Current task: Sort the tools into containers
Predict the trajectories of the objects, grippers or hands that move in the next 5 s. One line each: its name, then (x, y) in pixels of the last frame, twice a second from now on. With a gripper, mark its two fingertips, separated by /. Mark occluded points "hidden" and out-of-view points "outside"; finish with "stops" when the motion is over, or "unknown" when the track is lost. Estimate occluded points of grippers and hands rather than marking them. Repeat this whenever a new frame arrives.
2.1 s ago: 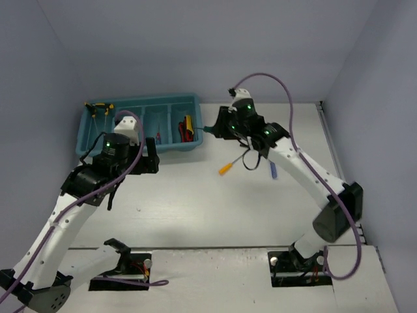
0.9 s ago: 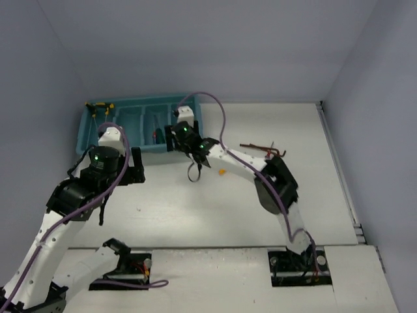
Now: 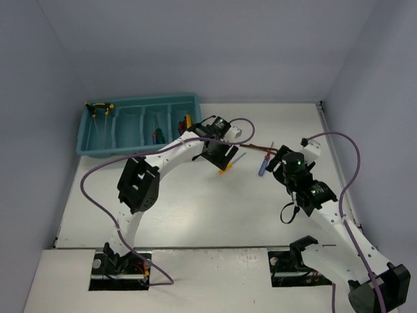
yellow-handled screwdriver: (231, 165) (231, 164) hidden hidden (152, 132) hidden hidden hidden hidden (152, 132) (152, 132)
blue and red screwdriver: (265, 162) (265, 162) (265, 162) (265, 162) hidden (265, 162) (264, 163) (258, 165) (242, 164) (234, 154) (227, 147)
larger brown hex key: (261, 149) (261, 149) (261, 149) (261, 149) (261, 149) (261, 149) (255, 146) (246, 143) stops
robot's left gripper: (213, 162)/(225, 171) (224, 172)/(226, 174) (197, 133)/(201, 134) (161, 130)/(165, 130) (150, 128)/(169, 127) (156, 143)/(177, 145) (154, 147)/(175, 148) (175, 148)/(194, 148) (212, 155)/(228, 154) (226, 149)/(243, 147) (228, 146)/(233, 145)
robot's right gripper: (272, 161)/(288, 170) (273, 166)/(289, 174) (273, 168)/(290, 176) (268, 171)/(285, 179) (262, 175)/(278, 180) (258, 167)/(267, 170) (260, 171)/(264, 173) (255, 172)/(260, 174) (242, 167)/(247, 168) (231, 161)/(236, 161) (227, 158)/(231, 158)

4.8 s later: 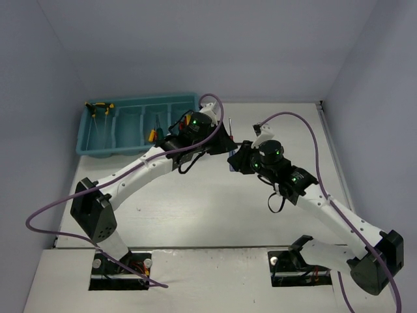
blue and red screwdriver: (231, 149) (209, 142) (176, 134) (163, 131) hidden hidden hidden hidden hidden (163, 132) (163, 132)
smaller brown hex key: hidden (267, 153) (267, 153) (267, 153) (267, 153) (267, 153) (262, 158) (245, 178) (234, 178) (225, 163) (222, 155)
robot's left gripper: (232, 147)/(235, 146) (185, 120)/(190, 119) (157, 124)/(166, 125) (148, 107)/(166, 109) (157, 133)/(177, 138) (147, 138)/(168, 143) (147, 138)/(168, 143) (167, 153)/(185, 155) (187, 159)/(203, 158) (203, 167)/(218, 166) (209, 173)/(223, 172)
robot's right gripper: (229, 159)/(233, 159) (222, 156)/(239, 156) (240, 163)/(257, 166) (262, 152)/(273, 159) (267, 150)/(274, 158) (270, 148)/(275, 154) (273, 153)/(275, 155) (243, 170)/(245, 170) (234, 171)/(236, 171) (225, 156)/(227, 157) (221, 148)/(223, 149)

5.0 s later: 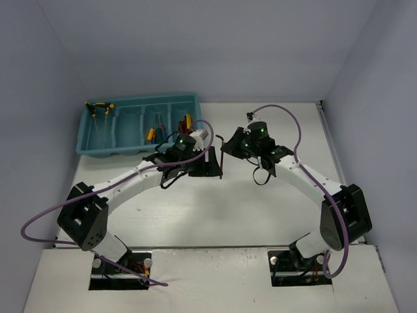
smaller brown hex key: (222, 155) (218, 155) (194, 149) (141, 124) (133, 130) (132, 134) hidden hidden hidden hidden (132, 134)
larger brown hex key: hidden hidden (244, 143) (244, 143) (244, 143) (244, 143) (244, 144) (246, 146) (252, 158) (256, 171) (254, 169)
robot's left gripper: (209, 173)/(222, 173) (221, 166)/(224, 166) (209, 165)/(211, 164) (142, 125)/(144, 124) (124, 136)/(132, 135) (117, 126)/(132, 123) (138, 144)/(155, 144) (134, 152)/(150, 152) (143, 154)/(158, 154) (165, 154)/(180, 156) (173, 158)/(189, 160)
robot's right gripper: (222, 149)/(223, 149) (219, 146)/(221, 147) (222, 144)/(231, 149) (243, 145)/(255, 150) (252, 156)/(266, 162) (258, 156)/(268, 164) (244, 135)/(253, 143) (250, 144)/(254, 148) (255, 154)/(258, 155) (256, 167)/(259, 168) (255, 168)/(258, 168)

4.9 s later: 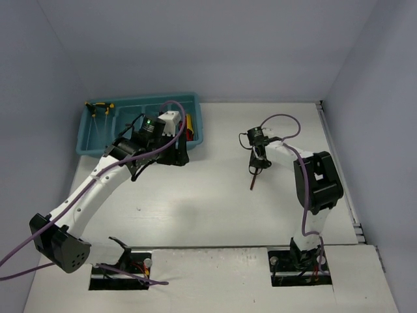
larger brown hex key: (256, 171) (247, 164) (240, 157) (235, 153) (227, 150) (158, 128) (132, 128) stops
robot's left gripper: (172, 157)/(188, 160) (182, 161)/(197, 163) (205, 169)/(218, 170) (225, 168)/(239, 170) (231, 170)/(234, 171) (173, 146)/(176, 146) (125, 128)/(128, 127) (118, 134)/(134, 131) (71, 130)/(98, 124) (74, 184)/(103, 177) (72, 191)/(101, 183)
robot's right gripper: (255, 168)/(259, 168) (249, 170)/(251, 171) (240, 147)/(242, 148) (236, 148)/(237, 149) (233, 146)/(235, 148) (244, 134)/(257, 142) (255, 153)/(270, 160) (260, 159)/(277, 165) (283, 142)/(311, 146) (301, 145)/(333, 149) (303, 143)/(336, 148)

